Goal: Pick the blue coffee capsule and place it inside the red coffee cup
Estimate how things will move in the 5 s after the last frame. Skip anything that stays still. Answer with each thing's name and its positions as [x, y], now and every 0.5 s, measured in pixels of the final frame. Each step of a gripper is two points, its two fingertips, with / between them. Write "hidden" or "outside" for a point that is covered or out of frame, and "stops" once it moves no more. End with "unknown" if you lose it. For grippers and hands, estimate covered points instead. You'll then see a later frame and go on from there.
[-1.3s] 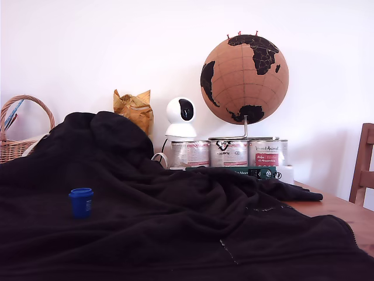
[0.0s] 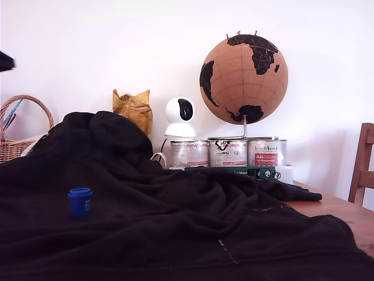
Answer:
blue coffee capsule: [81, 203] [81, 203] [81, 203] [80, 203] [74, 196] [31, 150] [8, 125] hidden hidden hidden hidden
gripper: [16, 65]/[16, 65] [54, 156]/[64, 153] [69, 184]/[101, 178] [65, 209]/[98, 205] [72, 202]/[86, 200] [54, 118]/[68, 117] outside outside outside outside outside

